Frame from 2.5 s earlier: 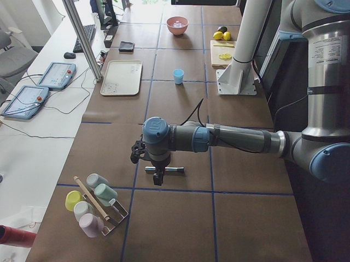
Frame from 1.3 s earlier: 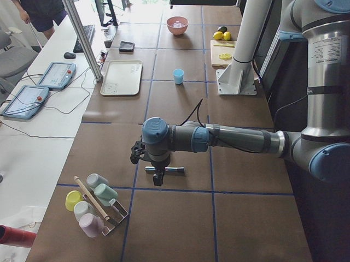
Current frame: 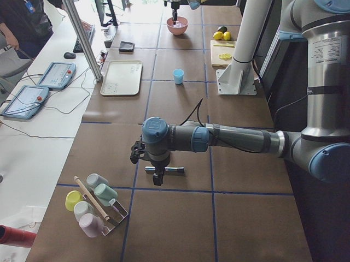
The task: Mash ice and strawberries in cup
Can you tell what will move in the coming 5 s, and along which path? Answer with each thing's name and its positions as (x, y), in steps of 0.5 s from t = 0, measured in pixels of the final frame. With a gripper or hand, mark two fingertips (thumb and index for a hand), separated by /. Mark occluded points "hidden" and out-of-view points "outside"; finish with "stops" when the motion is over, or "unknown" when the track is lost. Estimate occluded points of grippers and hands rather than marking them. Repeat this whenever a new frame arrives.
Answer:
clear ice cube: (176, 25) (176, 25) (176, 25) (176, 25) (176, 25) (176, 25) (176, 25) (174, 27) (171, 31) (169, 34) (171, 47)
hand on the left: (18, 46)/(16, 50) (19, 50)/(18, 54) (28, 41)/(30, 47) (35, 33)/(40, 39) (41, 26)/(42, 31) (54, 39)/(57, 43) (66, 52)/(72, 55) (67, 49)/(73, 51) (67, 44)/(73, 44) (66, 39)/(72, 37) (59, 40)/(65, 40)
hand on the right: (86, 29)/(91, 28) (81, 30)/(86, 30) (58, 31)/(63, 33) (41, 31)/(45, 34) (46, 27)/(49, 30) (43, 25)/(46, 28) (40, 22)/(43, 25) outside outside outside outside
robot's right gripper: (174, 24)/(173, 21) (175, 27)/(174, 23) (176, 27)/(175, 24) (176, 27)/(175, 24) (177, 27)/(176, 24) (176, 27)/(176, 25) (176, 26)/(176, 25) (175, 23)/(174, 22) (169, 21)/(168, 20) (168, 32)/(167, 31) (172, 54)/(172, 52)

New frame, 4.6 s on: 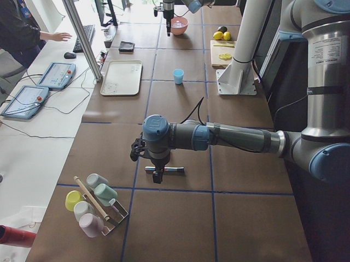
clear ice cube: (168, 35) (172, 50) (175, 64) (176, 72) (176, 73) hidden hidden hidden hidden hidden hidden
hand on the left: (66, 38)/(72, 36) (57, 41)/(63, 41) (48, 44)/(53, 46) (49, 34)/(53, 38) (55, 21)/(60, 25) outside outside outside outside outside outside
robot's right gripper: (169, 36)/(169, 35) (172, 59)/(173, 57) (176, 71)/(177, 69) (177, 72)/(177, 69) (176, 72)/(178, 64) (173, 54)/(173, 47) (172, 33)/(171, 27) (177, 24)/(175, 18) (179, 24)/(178, 18) stops

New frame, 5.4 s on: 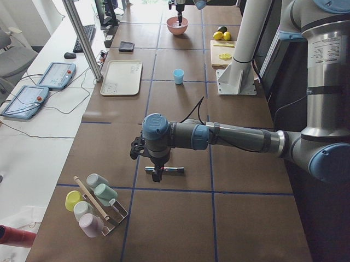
clear ice cube: (180, 26) (180, 26) (180, 26) (180, 26) (180, 26) (180, 23) (180, 20) (175, 27) (171, 38) (171, 50) (175, 63)
robot's right gripper: (180, 26)/(179, 21) (180, 26)/(179, 22) (181, 27)/(180, 23) (181, 28)/(180, 24) (181, 27)/(181, 24) (181, 26)/(181, 25) (180, 21)/(180, 20) (172, 21)/(172, 20) (170, 34)/(170, 33) (169, 56)/(169, 54) (173, 68)/(173, 66)

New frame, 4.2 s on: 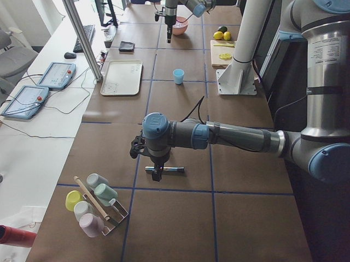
clear ice cube: (169, 41) (172, 55) (176, 68) hidden hidden hidden hidden hidden hidden hidden hidden
robot's right gripper: (169, 42)/(169, 41) (169, 62)/(170, 60) (176, 70)/(176, 68) (178, 72)/(178, 70) (178, 73)/(179, 67) (177, 72)/(177, 64) (172, 56)/(172, 48) (167, 33)/(165, 27) (173, 22)/(170, 17) (178, 22)/(175, 18) (181, 24)/(178, 19)

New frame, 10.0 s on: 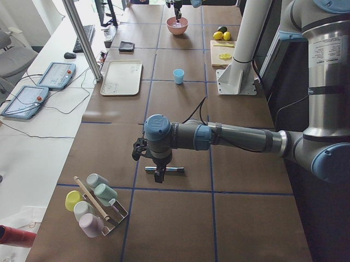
clear ice cube: (178, 21) (174, 15) (173, 31) (172, 49) (172, 63) (175, 68) (178, 73) hidden hidden hidden hidden
robot's left gripper: (162, 180)/(167, 161) (162, 180)/(167, 161) (162, 179)/(166, 161) (161, 178)/(166, 160) (161, 178)/(166, 160) (161, 178)/(166, 160) (161, 178)/(166, 160) (161, 178)/(166, 159) (161, 178)/(166, 159) (160, 177)/(165, 159) (156, 175)/(162, 157)
robot's right gripper: (178, 22)/(177, 21) (174, 16)/(173, 15) (169, 31)/(169, 30) (169, 50)/(169, 48) (173, 67)/(174, 65) (178, 72)/(178, 70) (178, 73)/(179, 69) (177, 73)/(178, 65) (166, 61)/(167, 53) (154, 35)/(154, 29) (159, 15)/(156, 10)

